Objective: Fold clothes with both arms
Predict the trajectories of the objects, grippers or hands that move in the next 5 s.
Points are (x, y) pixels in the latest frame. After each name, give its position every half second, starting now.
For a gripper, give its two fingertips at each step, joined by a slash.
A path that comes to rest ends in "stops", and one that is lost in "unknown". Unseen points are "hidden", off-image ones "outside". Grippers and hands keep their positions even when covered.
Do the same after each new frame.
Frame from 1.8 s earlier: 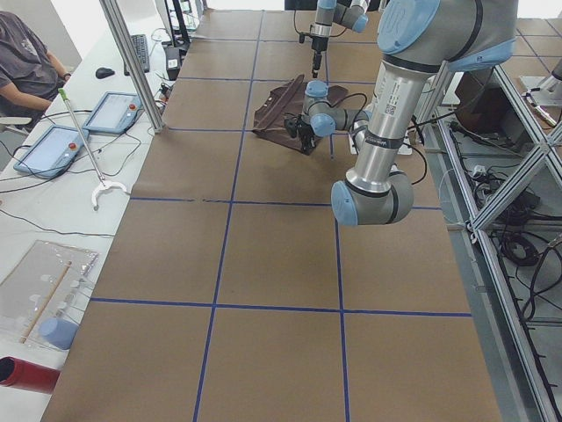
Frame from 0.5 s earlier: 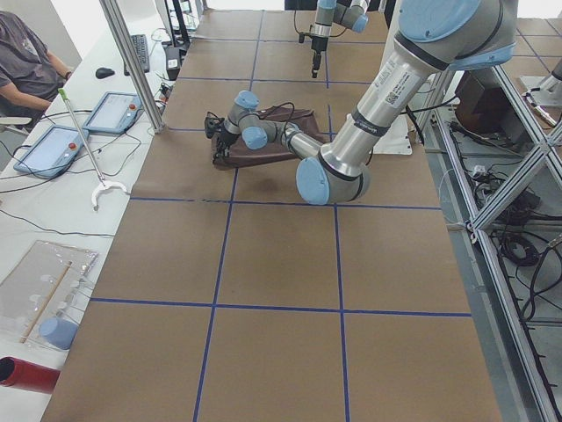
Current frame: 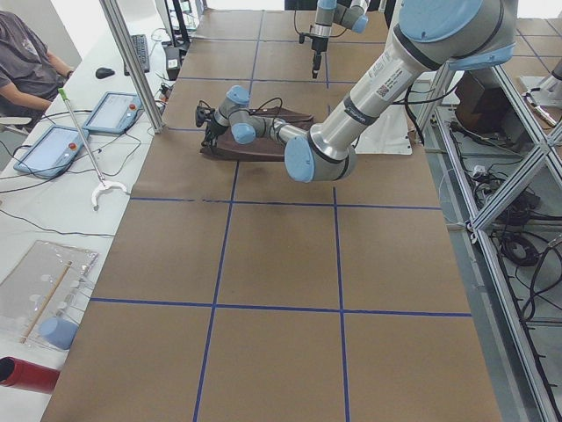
robot's left gripper: (202, 145)/(202, 145) (196, 148)/(196, 135) (206, 148)/(206, 131) (222, 149)/(222, 131) (232, 145)/(233, 127) (234, 147)/(234, 128) (234, 149)/(234, 131) (234, 148)/(234, 130) (235, 146)/(235, 127) (236, 143)/(236, 125) (240, 146)/(239, 127)
robot's right gripper: (314, 79)/(313, 74) (313, 82)/(312, 77) (309, 89)/(309, 82) (302, 107)/(304, 96) (305, 121)/(306, 108) (307, 123)/(307, 110) (308, 121)/(308, 108) (305, 116)/(305, 102) (305, 105)/(304, 91) (295, 98)/(295, 85) (282, 99)/(282, 87)

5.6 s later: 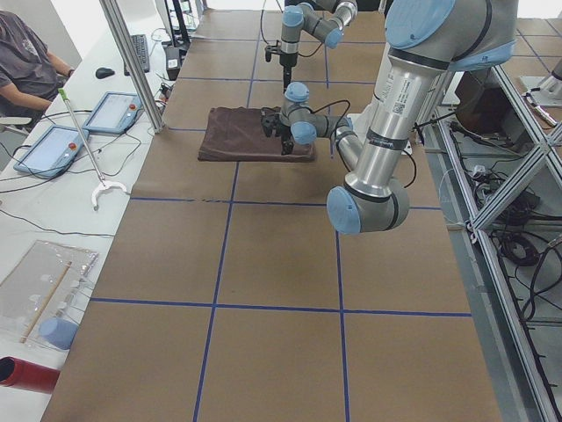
robot's left gripper: (285, 155)/(279, 138) (303, 157)/(294, 142) (310, 162)/(300, 148) (312, 164)/(303, 152) (315, 164)/(306, 152) (315, 162)/(309, 153) (314, 160)/(310, 155) (314, 154)/(312, 153) stops
robot's right gripper: (286, 93)/(286, 83) (286, 92)/(286, 82) (286, 92)/(286, 82) (286, 92)/(286, 82) (286, 92)/(286, 82) (286, 92)/(286, 82) (286, 92)/(286, 82) (286, 92)/(286, 82) (287, 92)/(288, 83) (300, 104)/(307, 96) (303, 115)/(311, 106)

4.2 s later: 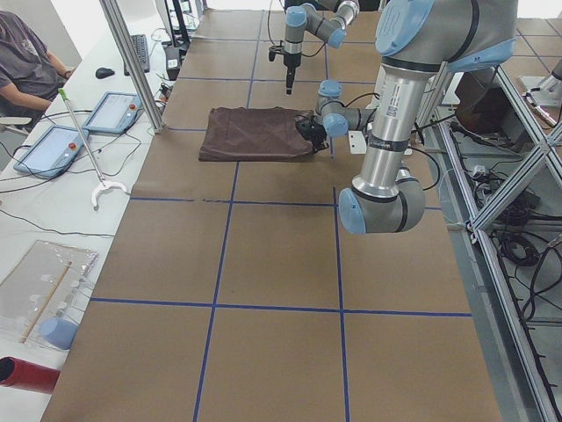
robot's right gripper: (292, 97)/(295, 88) (303, 111)/(311, 102) (303, 116)/(311, 107) (302, 117)/(311, 108) (302, 118)/(310, 109) (301, 119)/(310, 110) (302, 119)/(309, 111) (301, 119)/(308, 110) (300, 118)/(306, 112) (302, 115)/(302, 115) (300, 114)/(300, 114)

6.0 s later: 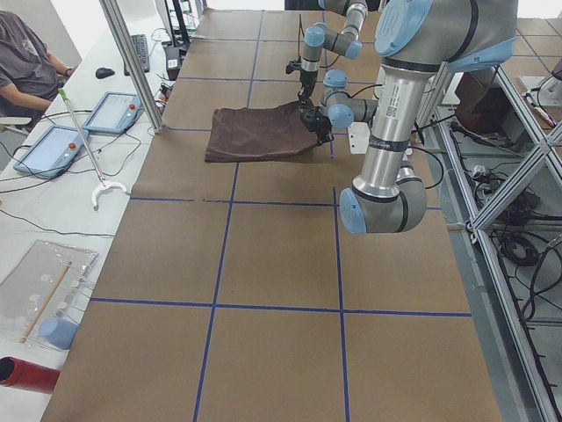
dark brown shirt: (263, 133) (267, 132) (272, 131) (274, 130) (267, 131) (260, 132) stops
robot's left gripper: (321, 144)/(320, 144) (335, 137)/(334, 137) (337, 134)/(336, 133) (311, 126)/(310, 125) (280, 125)/(280, 124) (258, 131)/(257, 131) (222, 150)/(220, 143) (203, 162)/(201, 144) (193, 173)/(195, 154) (170, 209)/(185, 189) (167, 247)/(189, 226)
robot's right gripper: (305, 107)/(306, 107) (318, 103)/(318, 103) (315, 101)/(315, 100) (292, 94)/(292, 93) (269, 93)/(270, 93) (254, 102)/(254, 102) (231, 107)/(237, 104) (216, 95)/(229, 89) (219, 63)/(227, 55) (242, 21)/(244, 12) (266, 5)/outside

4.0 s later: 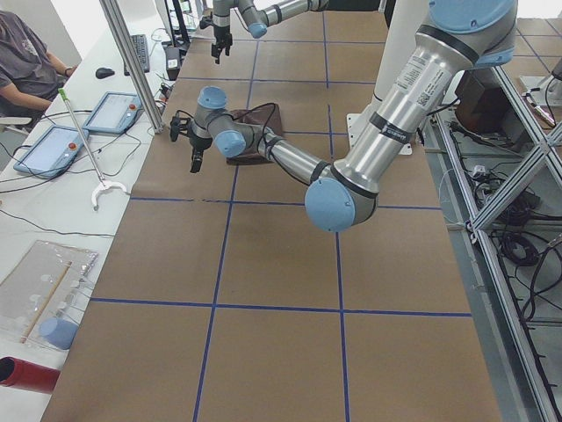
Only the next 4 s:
robot's left gripper: (194, 171)/(196, 153) (172, 206)/(186, 186) (165, 245)/(188, 224) (194, 282)/(213, 257) (219, 304)/(233, 276) (227, 304)/(239, 275) stops
robot's right gripper: (218, 66)/(227, 59) (240, 23)/(242, 15) (265, 5)/outside (270, 5)/outside (277, 8)/(276, 2) stops

